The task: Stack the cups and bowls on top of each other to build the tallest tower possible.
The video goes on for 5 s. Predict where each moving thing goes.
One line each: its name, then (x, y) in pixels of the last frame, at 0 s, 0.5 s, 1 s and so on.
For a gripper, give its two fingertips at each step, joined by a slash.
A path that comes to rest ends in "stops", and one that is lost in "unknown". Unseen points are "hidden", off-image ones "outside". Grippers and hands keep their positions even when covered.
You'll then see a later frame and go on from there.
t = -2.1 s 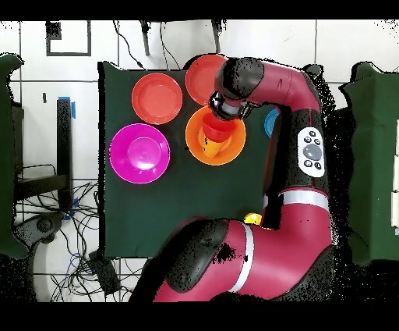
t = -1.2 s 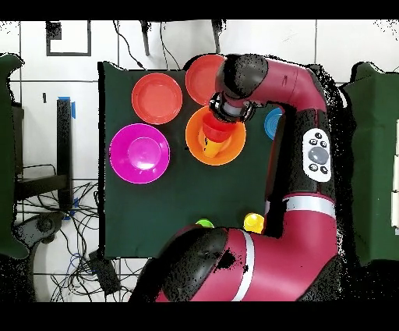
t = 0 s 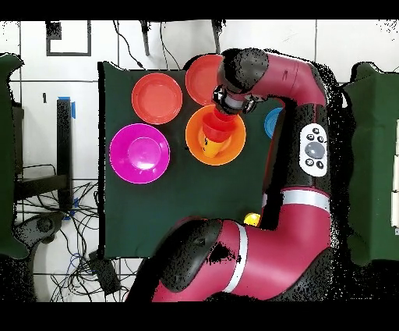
gripper: (224, 106)/(236, 111) (224, 107)/(235, 111) (223, 113)/(234, 117) (222, 119)/(233, 124) (220, 121)/(232, 125) (218, 122)/(229, 127) (217, 120)/(228, 125) (215, 121)/(226, 126) (213, 123)/(225, 128) stops

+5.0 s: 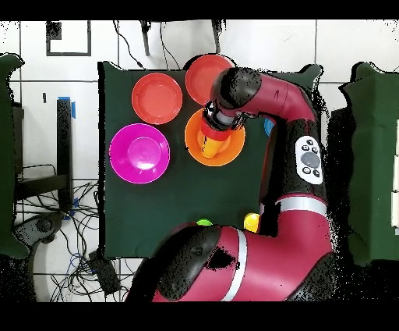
orange bowl: (214, 136) (211, 141) (208, 150) (207, 154) stops
yellow-orange cup: (211, 147) (206, 152) (202, 159) (201, 164) stops
wide red cup: (216, 127) (213, 133) (211, 141) (211, 146) stops
small red cup: (219, 122) (216, 128) (214, 137) (214, 142) stops
gripper: (212, 122)/(223, 128) (208, 127)/(219, 133) (205, 140)/(216, 145) (206, 144)/(217, 149) (204, 146)/(216, 151) (202, 149)/(214, 153) (214, 122)/(226, 127) (225, 98)/(237, 103) (223, 92)/(236, 97) (219, 102)/(231, 107) (219, 119)/(231, 124)

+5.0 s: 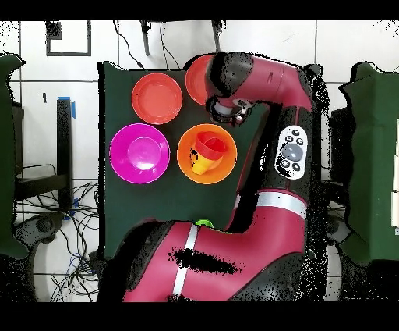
gripper: (220, 120)/(232, 126) (229, 133)/(240, 140) (243, 134)/(251, 144) (248, 135)/(255, 146) (240, 146)/(246, 157) (232, 148)/(237, 159) (227, 146)/(232, 158) (228, 146)/(233, 157) (225, 140)/(230, 151) (226, 133)/(231, 143) (226, 133)/(231, 144)

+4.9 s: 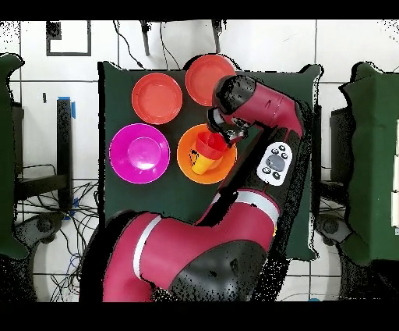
yellow-orange cup: (201, 164) (201, 164) (202, 164) (203, 165) (209, 166) stops
wide red cup: (211, 145) (211, 145) (211, 144) (209, 144) (208, 144) (208, 145) (206, 147) stops
small red cup: (215, 141) (215, 141) (214, 139) (211, 137) (210, 137) (210, 139) (208, 143) (207, 147) stops
gripper: (227, 132)/(231, 143) (225, 135)/(229, 145) (224, 132)/(229, 142) (218, 127)/(222, 138) (212, 129)/(214, 135) (209, 141)/(209, 141) (204, 156)/(204, 156) (209, 159)/(209, 159) (216, 157)/(216, 157) (224, 152)/(224, 152) (234, 150)/(234, 150)

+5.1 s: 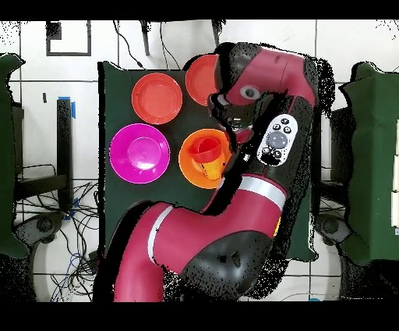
gripper: (236, 150)/(236, 150) (252, 127)/(257, 136) (253, 121)/(259, 132) (248, 130)/(254, 140) (246, 129)/(252, 140) (240, 129)/(246, 139) (222, 126)/(228, 136) (213, 124)/(219, 134) (213, 128)/(219, 138) (212, 133)/(218, 142) (215, 143)/(216, 145)

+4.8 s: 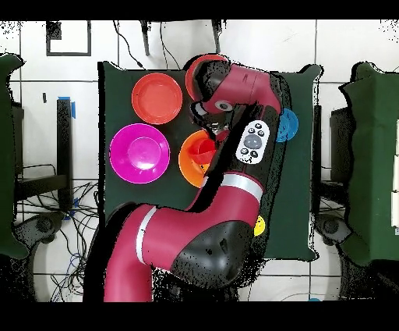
gripper: (213, 138)/(218, 146) (216, 145)/(216, 145) (216, 145)/(216, 145) (217, 146)/(217, 146) (221, 142)/(221, 142) (227, 129)/(227, 129) (230, 124)/(230, 124) (235, 126)/(235, 126) (240, 124)/(240, 124) (238, 121)/(243, 129) (237, 120)/(244, 130)

